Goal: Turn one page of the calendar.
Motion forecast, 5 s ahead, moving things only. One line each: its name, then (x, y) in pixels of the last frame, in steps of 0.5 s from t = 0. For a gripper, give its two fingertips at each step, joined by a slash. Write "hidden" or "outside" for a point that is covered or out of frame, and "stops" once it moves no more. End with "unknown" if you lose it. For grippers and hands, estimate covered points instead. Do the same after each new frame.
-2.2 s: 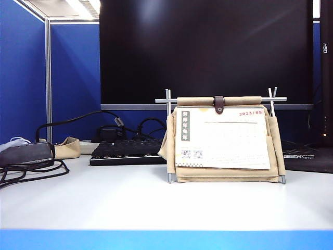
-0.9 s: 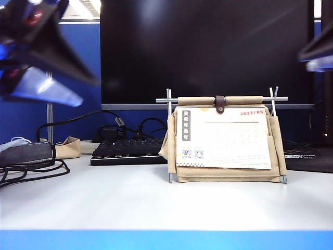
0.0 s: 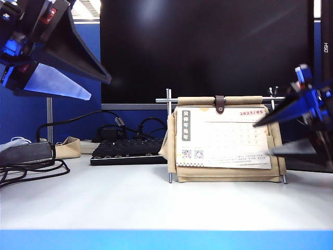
robot's right gripper: (255, 127)/(266, 153) (259, 135)/(272, 159) (260, 148)/(274, 171) (258, 142)/(271, 165) (253, 124)/(261, 148) (260, 146)/(274, 167) (256, 148)/(269, 169) (249, 129)/(257, 153) (251, 133)/(261, 155) (246, 114)/(255, 133) (261, 110)/(270, 129)

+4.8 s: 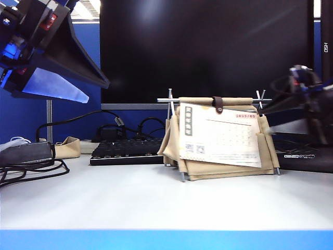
white May calendar page: (219, 135) (218, 135) (217, 135) (213, 134) (210, 133) (205, 131) (204, 131) (201, 126) (201, 128) (198, 126) (196, 122)
robot's left gripper: (91, 98)/(109, 83) (91, 98)/(109, 83) (89, 103)/(107, 89) (88, 106)/(106, 91) (89, 106)/(106, 91) stops
robot's right gripper: (259, 113)/(268, 132) (247, 110)/(256, 129) (252, 120)/(262, 138) (244, 119)/(254, 135) (237, 110)/(245, 127) (238, 127)/(246, 146) (235, 133)/(241, 148) (225, 135)/(230, 152) (227, 146)/(233, 163) (218, 144)/(223, 162) (207, 151)/(209, 157)

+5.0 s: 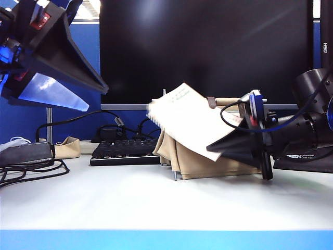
beige fabric desk calendar stand: (214, 137) (212, 138) (210, 135) (218, 136) (240, 138) (243, 137) (255, 136) (271, 140) (298, 142) (311, 144) (310, 144)
white May calendar page: (196, 122) (192, 119) (201, 104) (214, 100) (229, 101) (235, 107) (249, 87) (261, 87) (280, 76) (290, 68) (289, 63)
robot's left gripper: (91, 106)/(108, 89) (91, 106)/(108, 89) (91, 105)/(107, 90) (91, 105)/(107, 90) (90, 106)/(106, 92) (89, 106)/(106, 92) (106, 73)/(119, 57) (115, 64)/(126, 47) (118, 81)/(129, 66) (119, 83)/(131, 69) (117, 88)/(129, 74)
robot's right gripper: (207, 152)/(209, 156) (207, 147)/(207, 148) (207, 102)/(207, 102) (215, 100)/(216, 101) (239, 100)/(239, 101) (253, 116)/(254, 117) (266, 85)/(267, 86) (262, 69)/(262, 69) (301, 67)/(301, 67) (303, 35)/(303, 36) (295, 24)/(296, 26)

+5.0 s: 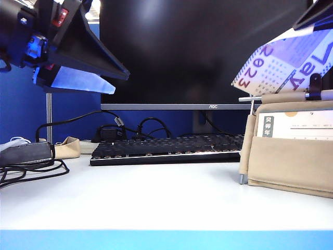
white May calendar page: (289, 63) (291, 59) (296, 61) (319, 75) (322, 87) hidden hidden hidden hidden hidden hidden
robot's left gripper: (117, 88)/(129, 74) (117, 88)/(129, 74) (115, 96)/(127, 81) (115, 98)/(126, 83) (115, 98)/(126, 83) (118, 89)/(129, 73) (119, 52)/(122, 48) (116, 66)/(118, 64) (90, 130)/(93, 129) (84, 126)/(87, 126) (78, 151)/(81, 151)
robot's right gripper: (295, 24)/(296, 26) outside/(294, 6) outside/(296, 2) (317, 12)/(327, 23) outside outside outside outside outside outside outside

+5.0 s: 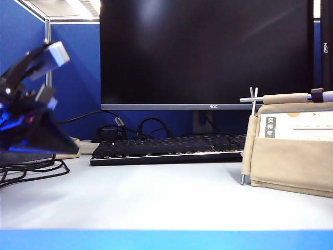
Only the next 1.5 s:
robot's left gripper: (79, 150)/(82, 149) (74, 160)/(77, 159) stops

